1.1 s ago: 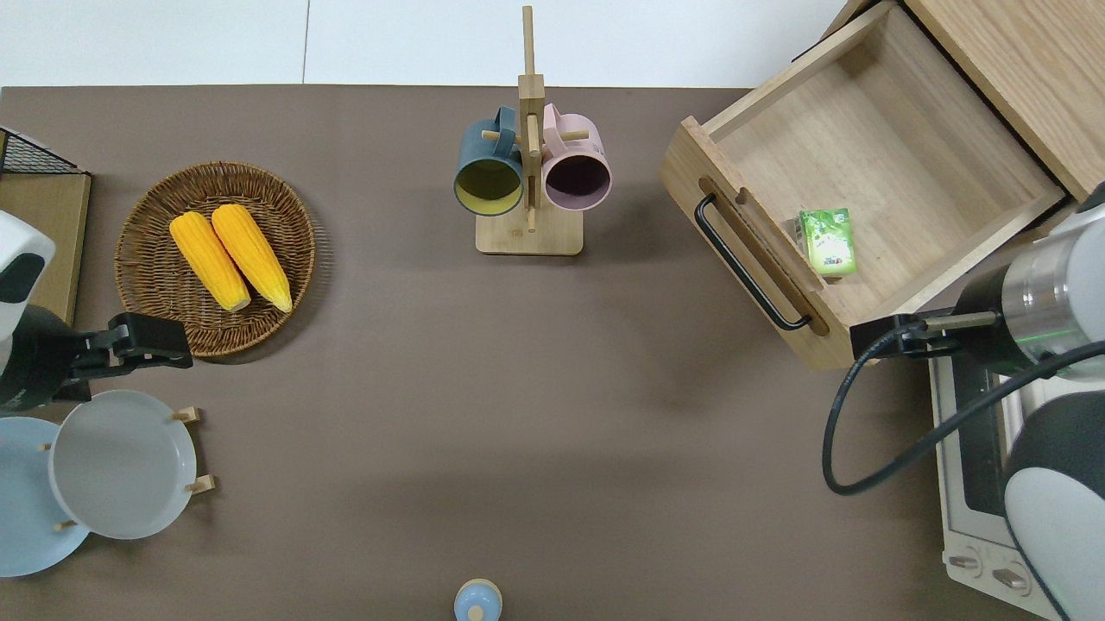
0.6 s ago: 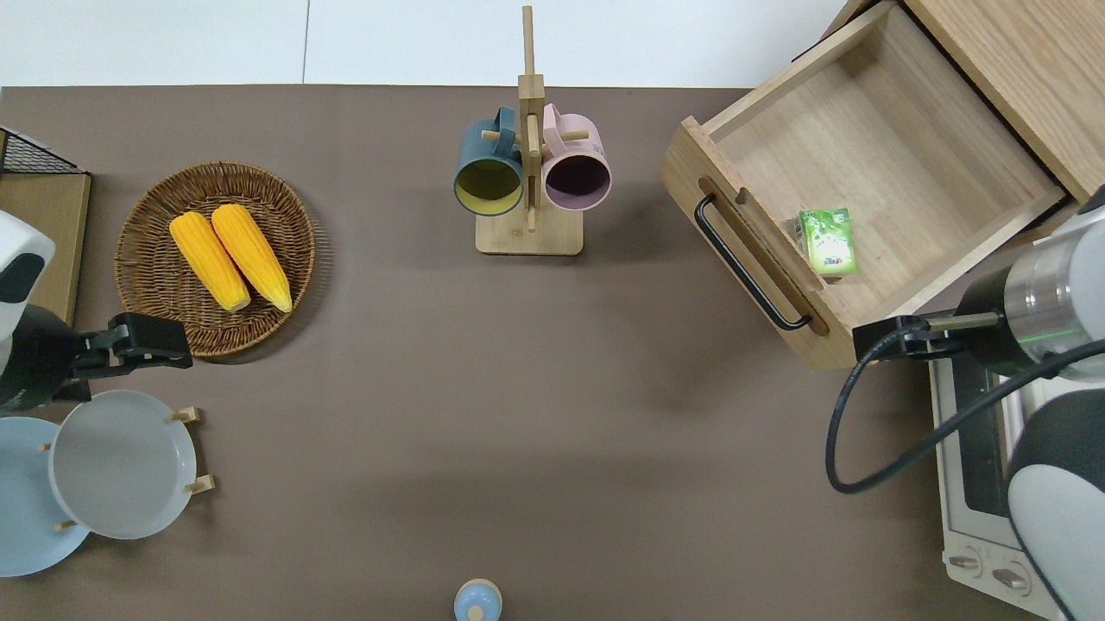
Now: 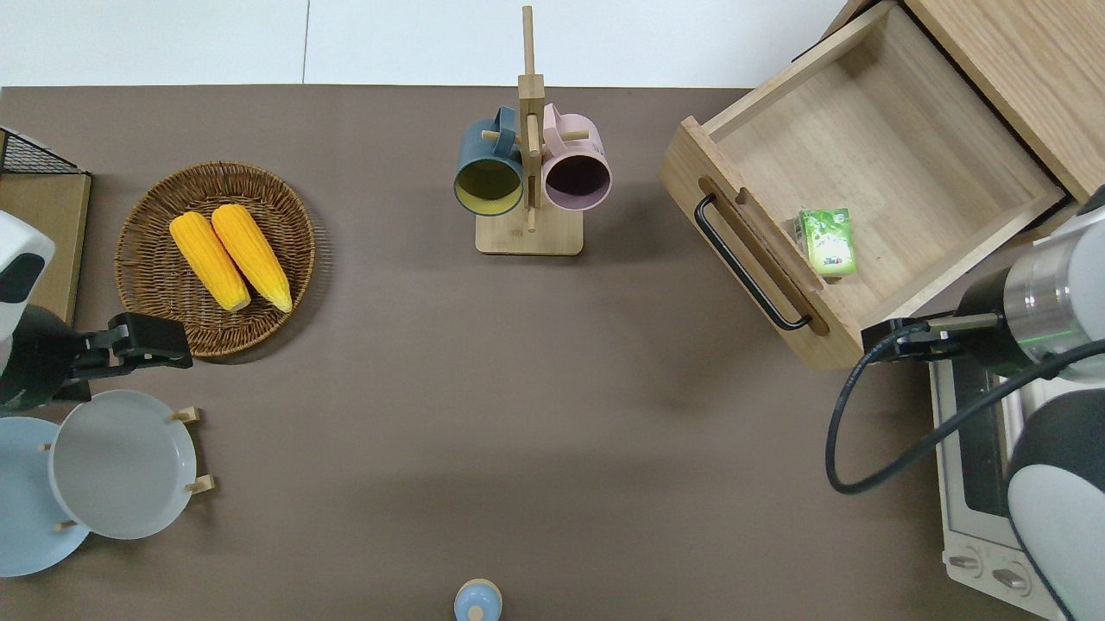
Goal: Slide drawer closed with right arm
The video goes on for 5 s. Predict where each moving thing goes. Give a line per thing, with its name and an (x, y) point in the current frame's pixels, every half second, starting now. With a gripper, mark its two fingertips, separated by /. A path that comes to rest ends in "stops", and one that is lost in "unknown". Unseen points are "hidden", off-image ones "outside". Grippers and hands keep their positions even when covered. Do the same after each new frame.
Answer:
wooden drawer with black handle: (858, 183) (858, 183) (858, 183) (858, 183) (858, 183) (858, 183) (858, 183) (858, 183) (865, 178) (899, 155) (961, 111)
robot's right gripper: (945, 345)/(871, 351) (907, 351)/(893, 351) (874, 363)/(873, 363) (803, 391)/(802, 390) (727, 400)/(726, 400) (670, 389)/(670, 388) (658, 364)/(657, 364) (685, 333)/(685, 332) (714, 296)/(713, 296) (741, 265)/(740, 264) (806, 219)/(806, 218)

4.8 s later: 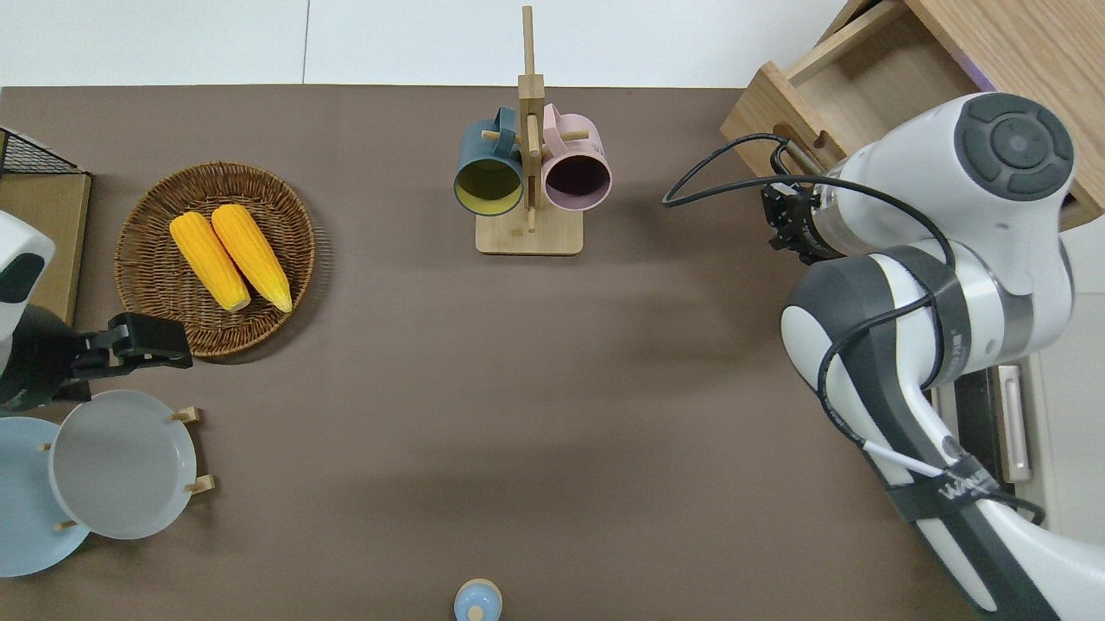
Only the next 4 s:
wooden drawer with black handle: (937, 128) (995, 88) (1026, 66) (1042, 54) stops
robot's right gripper: (778, 239)/(777, 239) (835, 198)/(835, 198) (866, 173)/(865, 172) (893, 162)/(893, 161) (896, 157)/(894, 156) (842, 209)/(813, 195) (879, 249)/(794, 233) (946, 330)/(849, 331) (999, 365)/(902, 372)

